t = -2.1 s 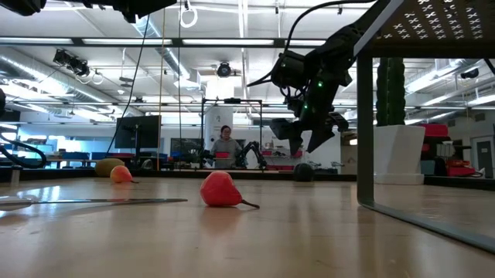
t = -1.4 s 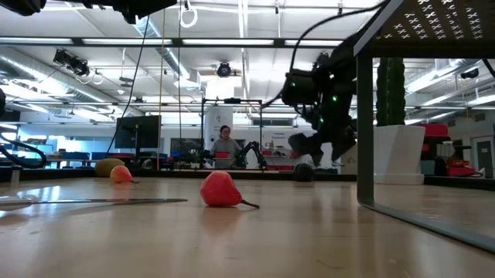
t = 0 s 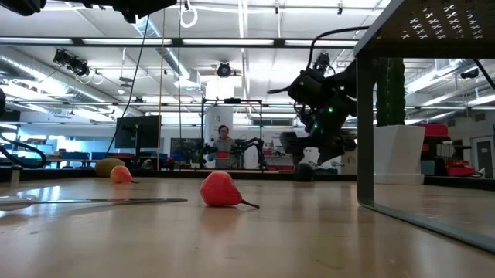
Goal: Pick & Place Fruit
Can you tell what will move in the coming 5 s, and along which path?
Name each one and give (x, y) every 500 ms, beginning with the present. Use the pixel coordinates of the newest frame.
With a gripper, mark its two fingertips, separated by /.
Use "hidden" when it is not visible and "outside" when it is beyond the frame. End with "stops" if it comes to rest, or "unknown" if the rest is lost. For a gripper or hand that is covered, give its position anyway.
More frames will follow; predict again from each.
dark avocado: (303, 172) (303, 172) (303, 172) (302, 172) (301, 172) (302, 172) (298, 170) (291, 147) (306, 81) (341, 14) hidden
robot's right gripper: (295, 165)/(318, 164) (293, 165)/(315, 166) (293, 165)/(315, 166) (291, 164)/(312, 167) (289, 166)/(310, 169) (295, 169)/(313, 171) (293, 169)/(307, 171) (282, 147)/(295, 150) (308, 70)/(313, 82) outside/(349, 5) outside

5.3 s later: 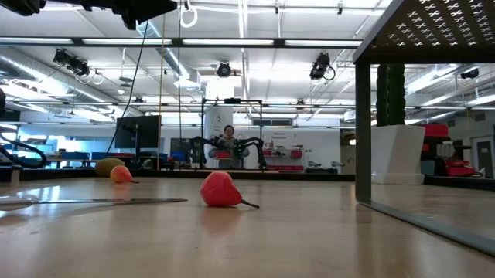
robot's left gripper: (177, 5)/outside (178, 11)/outside (181, 24)/(185, 4) (201, 24)/(207, 1) (201, 22)/outside (201, 22)/outside (208, 10)/outside (251, 31)/(256, 9) (247, 104)/(247, 91) (237, 142)/(243, 139) (237, 151)/(243, 148)

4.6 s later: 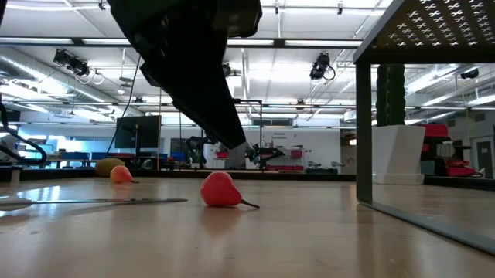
robot's left gripper: (236, 144)/(240, 139) (237, 168)/(241, 172) (227, 178)/(229, 189) (222, 197)/(224, 208) (230, 196)/(232, 206) (243, 151)/(243, 157) outside/(283, 7) outside outside outside outside

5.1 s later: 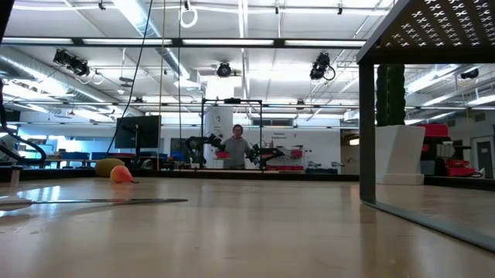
robot's left gripper: outside outside outside outside outside outside (218, 33)/(229, 46) (194, 94)/(208, 106) (273, 91)/(284, 93) (227, 88)/(236, 86) (155, 117)/(165, 111)

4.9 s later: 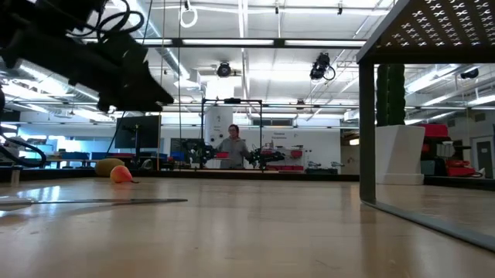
robot's left gripper: (162, 108)/(173, 101) (139, 140)/(147, 141) (131, 140)/(141, 142) (120, 165)/(120, 175) (121, 158)/(123, 170) (124, 152)/(135, 159) (116, 166)/(134, 167) (126, 165)/(147, 166) (115, 176)/(139, 181) (117, 178)/(141, 183) (122, 180)/(137, 184)
robot's right gripper: outside outside stops

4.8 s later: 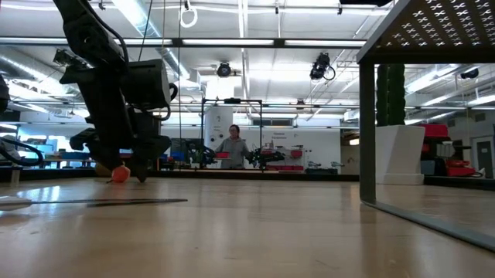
orange-red pear: (120, 175) (119, 175) (118, 175) (117, 174) (114, 174) (114, 174) (115, 175) (113, 174) (114, 172) (211, 83) hidden
robot's left gripper: (120, 180)/(139, 183) (125, 182)/(136, 184) (134, 178)/(143, 180) (118, 179)/(132, 183) (115, 178)/(135, 183) (110, 179)/(131, 185) (103, 177)/(126, 181) (106, 176)/(124, 179) (112, 175)/(122, 177) (213, 92)/(222, 87) outside
robot's right gripper: outside/(339, 1) outside/(339, 1) outside/(339, 1) outside/(339, 2) outside/(339, 2) outside/(339, 2) outside/(339, 2) outside/(339, 2) outside/(339, 2) outside/(339, 2) outside

